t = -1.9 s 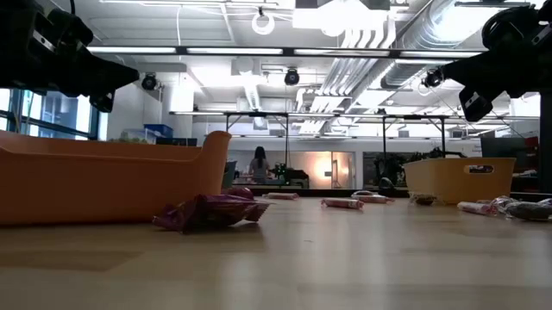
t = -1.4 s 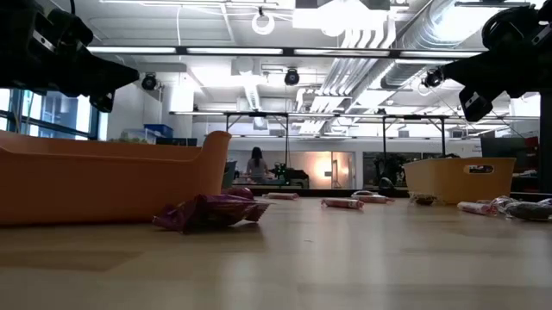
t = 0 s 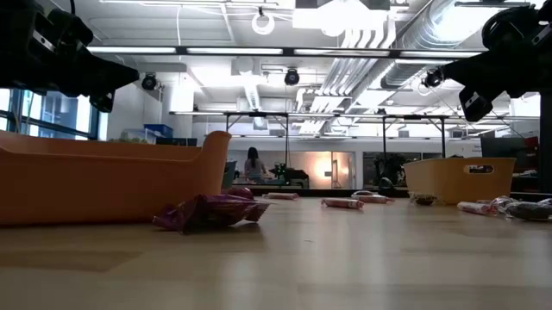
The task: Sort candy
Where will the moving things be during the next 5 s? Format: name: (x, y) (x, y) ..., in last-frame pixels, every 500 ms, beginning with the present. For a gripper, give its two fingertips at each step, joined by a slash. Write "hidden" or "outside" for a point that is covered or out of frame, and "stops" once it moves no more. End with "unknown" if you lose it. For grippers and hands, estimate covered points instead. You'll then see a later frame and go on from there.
purple candy packet: hidden hidden hidden hidden hidden hidden hidden (449, 88) (441, 137) hidden hidden
robot's left gripper: (138, 77)/(138, 77) (138, 77)/(138, 77) (138, 77)/(138, 77) (138, 77)/(138, 77) (138, 77)/(138, 77) (138, 77)/(138, 77) (138, 77)/(138, 77) (139, 76)/(139, 76) (131, 5)/(131, 5) outside outside
robot's right gripper: (443, 74)/(443, 74) (434, 36)/(434, 36) (479, 20)/(479, 20) outside outside/(550, 198) outside outside (452, 86)/(452, 86) (440, 130)/(444, 129) (442, 130)/(455, 131) outside

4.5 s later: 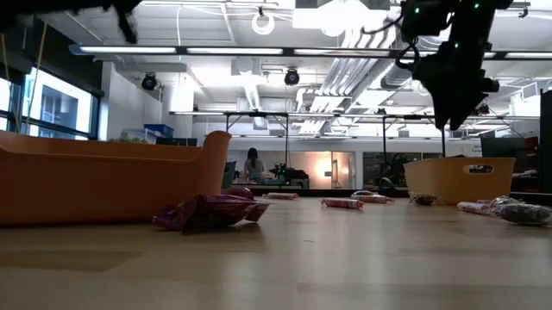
purple candy packet: (238, 195) (238, 195) (238, 195) (238, 195) (238, 195) (238, 195) (238, 195) (239, 193) (251, 161) (286, 12) hidden
robot's left gripper: outside outside (205, 36)/(207, 14) (187, 75)/(193, 60) (189, 3)/outside (165, 63)/(170, 50) (234, 128)/(238, 124) (242, 192)/(245, 197) (265, 151)/(266, 151) outside outside
robot's right gripper: (441, 128)/(454, 130) outside outside outside (465, 99)/(467, 98) (436, 133)/(449, 130) (360, 96)/(373, 104) (358, 93)/(371, 104) (346, 67)/(356, 81) outside/(330, 6) outside

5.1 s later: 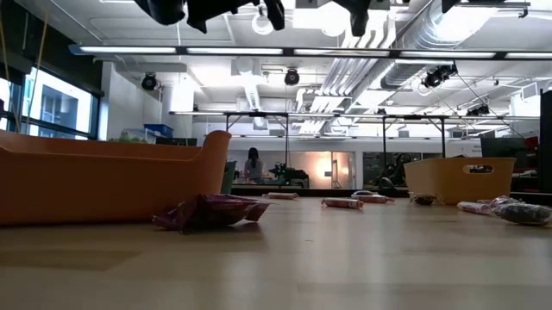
purple candy packet: hidden hidden hidden hidden hidden hidden hidden hidden (218, 58) (277, 61) (279, 56)
robot's left gripper: outside outside (258, 20)/(257, 8) (146, 123)/(152, 121) (85, 162)/(94, 166) (51, 182)/(65, 188) (65, 200)/(74, 202) (92, 152)/(92, 152) (227, 61)/(228, 61) (297, 50)/(297, 50) (304, 54)/(304, 54)
robot's right gripper: outside outside (371, 29)/(371, 29) (435, 107)/(439, 107) (423, 118)/(440, 118) (409, 115)/(426, 117) (407, 115)/(425, 117) (402, 115)/(418, 119) outside/(328, 18) (310, 26)/(318, 46) (302, 34)/(311, 53)

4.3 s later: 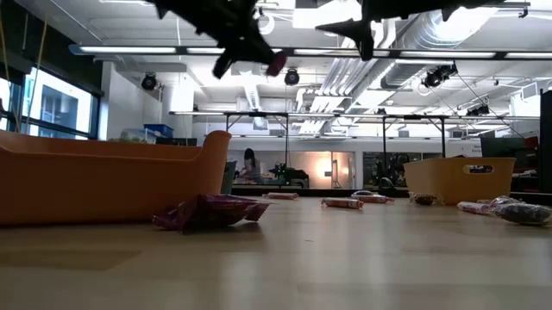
purple candy packet: (277, 63) (278, 58) (279, 54) (278, 59) (268, 106) (258, 152) (260, 171) (311, 78) (331, 42) (363, 62) (420, 102)
robot's left gripper: (280, 61)/(280, 61) (304, 52)/(304, 51) (305, 51)/(306, 51) (284, 40)/(288, 34) (269, 123)/(274, 121) (231, 198)/(245, 199) (280, 155)/(281, 155) (332, 33)/(332, 33) (334, 36)/(334, 36) (299, 54)/(303, 47) (159, 114)/(168, 115)
robot's right gripper: (311, 6)/(314, 31) (308, 32)/(317, 50) (304, 41)/(308, 48) (320, 33)/(320, 33) (327, 29)/(327, 29) (344, 21)/(344, 21) (355, 7)/(355, 7) (349, 23)/(354, 37) (324, 26)/(334, 53) (345, 44)/(346, 47) (430, 109)/(435, 110)

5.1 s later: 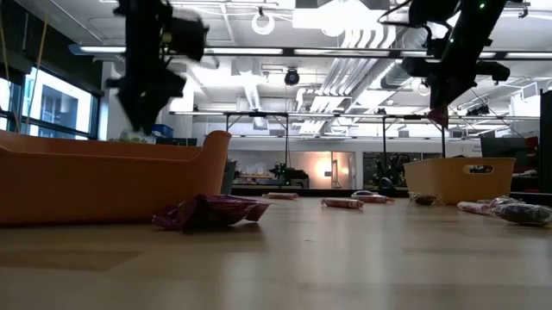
purple candy packet: (438, 115) (412, 156) (388, 194) stops
grey-green plastic bin: (195, 179) (206, 180) (219, 180) (234, 181) stops
robot's left gripper: (135, 133)/(145, 136) (98, 166)/(110, 172) (149, 175)/(162, 175) (116, 170)/(131, 174) (108, 183)/(127, 185) (104, 201)/(118, 201) (124, 200)/(124, 200) (138, 169)/(141, 168) (110, 206)/(130, 208) (124, 207)/(125, 207) (146, 145)/(146, 145)
robot's right gripper: (434, 111)/(438, 111) (404, 110)/(421, 113) (397, 108)/(415, 113) stops

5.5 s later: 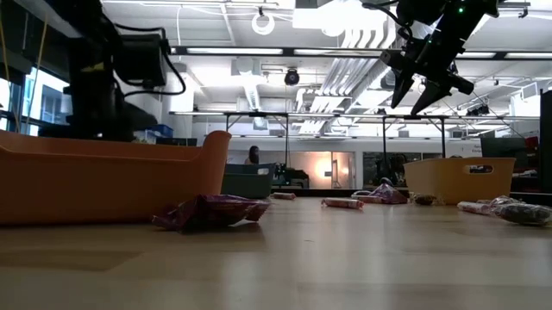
purple candy packet: (211, 213) (211, 213) (211, 213) (211, 213) (211, 213) (211, 213) (211, 213) (211, 213) (211, 213) (211, 213) (302, 226)
orange plastic bin: (99, 181) (99, 180) (97, 158) (100, 180) (100, 180) (100, 180) (101, 166) (107, 178) (107, 178) (111, 179) (132, 183)
robot's left gripper: (95, 186)/(110, 185) (101, 204)/(122, 205) (106, 207)/(107, 207) (170, 133)/(170, 133) (173, 136)/(174, 136) (166, 193)/(177, 193) (153, 212)/(163, 217) (176, 157)/(176, 157) (130, 163)/(130, 163) (120, 187)/(120, 187) (179, 168)/(180, 168)
robot's right gripper: (394, 109)/(412, 115) (394, 109)/(412, 115) (394, 109)/(412, 115) (385, 97)/(402, 106) (365, 74)/(376, 90) (359, 80)/(370, 96) stops

